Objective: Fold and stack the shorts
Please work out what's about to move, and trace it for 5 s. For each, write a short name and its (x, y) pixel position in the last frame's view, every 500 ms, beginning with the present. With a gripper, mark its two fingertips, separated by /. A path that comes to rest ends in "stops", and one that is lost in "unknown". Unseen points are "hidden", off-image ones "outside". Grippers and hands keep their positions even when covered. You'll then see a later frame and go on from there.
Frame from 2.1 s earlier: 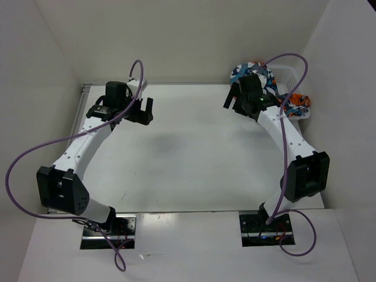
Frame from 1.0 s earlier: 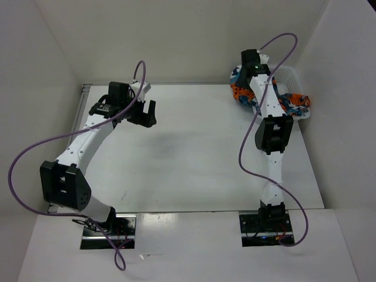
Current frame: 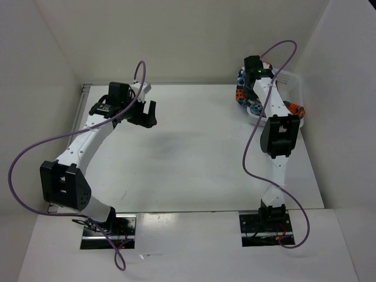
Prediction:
robot's left gripper: (140, 117)/(156, 122) (140, 117)/(156, 123) (140, 118)/(156, 124) (140, 119)/(156, 125) (140, 120)/(156, 125) (141, 120)/(157, 126) (141, 120)/(156, 126) (153, 119)/(153, 119) (139, 112)/(141, 113) (132, 105)/(146, 111) (134, 107)/(147, 114)
robot's right gripper: (249, 98)/(252, 99) (250, 94)/(263, 98) (244, 97)/(244, 97) (243, 108)/(243, 108) (249, 112)/(256, 115) (239, 100)/(254, 106) (245, 104)/(246, 104) (245, 103)/(245, 103) (245, 100)/(245, 100) (236, 101)/(251, 103) (243, 109)/(256, 108)

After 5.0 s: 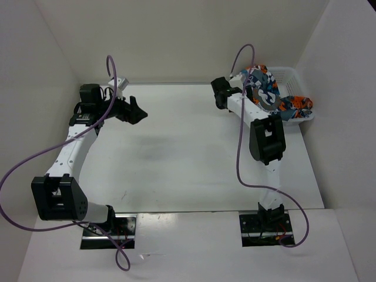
robot's left gripper: (134, 107)/(147, 114) (134, 108)/(147, 114) (134, 109)/(147, 115) (134, 114)/(147, 119) (134, 117)/(147, 121) (125, 111)/(141, 114) (118, 112)/(136, 115) (120, 111)/(137, 114) stops
robot's right gripper: (243, 109)/(256, 108) (246, 111)/(252, 110) (248, 102)/(248, 102) (247, 66)/(247, 66) (234, 89)/(249, 90) (236, 98)/(251, 98) (240, 106)/(254, 104) (245, 109)/(254, 108) (251, 109)/(251, 109) (251, 104)/(251, 104) (245, 74)/(245, 74)

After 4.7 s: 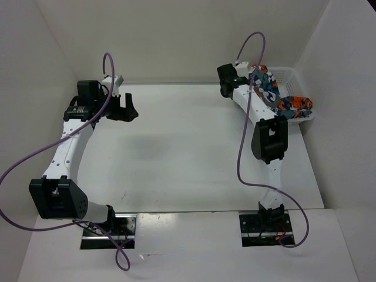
patterned blue and orange shorts: (269, 95) (269, 95) (269, 95) (269, 95) (269, 95) (271, 94) (241, 94) (201, 108) (197, 133) (204, 146) (204, 146)
robot's left gripper: (121, 111)/(138, 114) (122, 111)/(139, 114) (123, 111)/(139, 115) (124, 113)/(140, 117) (124, 113)/(140, 117) (125, 113)/(141, 117) (123, 104)/(140, 109) (120, 96)/(137, 101) (120, 95)/(137, 101) (122, 100)/(141, 105) (107, 112)/(128, 116)
robot's right gripper: (252, 97)/(252, 97) (236, 66)/(236, 66) (242, 105)/(259, 103) (248, 108)/(260, 107) (257, 106)/(258, 106) (258, 79)/(258, 79) (234, 47)/(234, 47) (205, 49)/(205, 49) (196, 64)/(220, 65) (222, 96)/(246, 100) (208, 135)/(228, 139)

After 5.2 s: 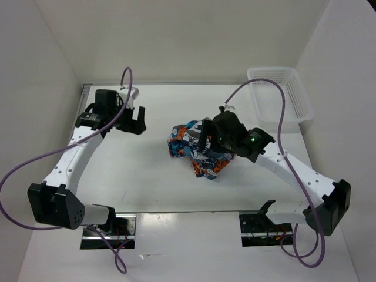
patterned blue and orange shorts: (204, 146) (204, 146) (204, 146) (198, 138) (168, 97) (153, 125) (152, 125) (152, 125) (152, 125) (152, 125) (157, 127)
robot's left gripper: (128, 123)/(146, 128) (156, 135)/(169, 142) (166, 142)/(176, 147) (169, 131)/(169, 131) (136, 82)/(136, 82) (138, 109)/(150, 118) (113, 114)/(129, 117) stops
robot's right gripper: (199, 144)/(219, 146) (191, 174)/(209, 174) (195, 165)/(213, 167) (206, 151)/(206, 151) (197, 53)/(197, 54) (206, 71)/(221, 78) (238, 113)/(253, 122) (185, 147)/(198, 153) (169, 149)/(179, 154) (169, 150)/(178, 155) (171, 157)/(172, 157)

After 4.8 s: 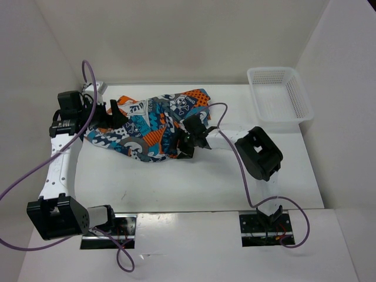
patterned blue and orange shorts: (152, 125) (164, 131) (174, 136) (174, 136) (174, 136) (174, 135) (175, 126) (177, 116) (177, 119) (176, 129) (176, 129)
robot's left gripper: (112, 116)/(128, 119) (112, 116)/(127, 118) (116, 133)/(132, 134) (122, 161)/(137, 161) (129, 161)/(133, 161) (130, 163)/(132, 163) (130, 143)/(130, 143) (103, 71)/(103, 71) (110, 145)/(123, 144) (116, 174)/(131, 171) (115, 170)/(130, 167)
robot's right gripper: (167, 152)/(177, 157) (187, 155)/(187, 155) (217, 141)/(232, 149) (219, 148)/(231, 156) (214, 151)/(221, 156) (215, 149)/(218, 151) (217, 143)/(217, 143) (219, 82)/(219, 82) (222, 144)/(230, 150) (222, 147)/(233, 155) (222, 147)/(232, 155)

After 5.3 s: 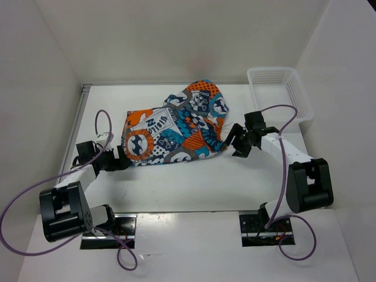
patterned blue and orange shorts: (176, 129) (176, 129) (176, 129) (176, 128) (175, 99) (170, 84) (164, 102) (160, 136) (173, 135) (171, 129) (171, 141)
robot's left gripper: (118, 163)/(132, 163) (119, 166)/(134, 166) (122, 163)/(134, 163) (127, 161)/(127, 161) (105, 87)/(105, 87) (64, 24)/(64, 24) outside (99, 38)/(99, 38) (116, 76)/(116, 76) (115, 82)/(115, 82) (127, 119)/(127, 119)
robot's right gripper: (221, 146)/(232, 154) (218, 148)/(229, 156) (216, 146)/(225, 153) (220, 147)/(220, 147) (222, 93)/(222, 93) (242, 62)/(242, 62) (280, 69)/(280, 69) (226, 104)/(226, 104) (215, 107)/(215, 107) (211, 102)/(211, 102) (219, 116)/(219, 116)

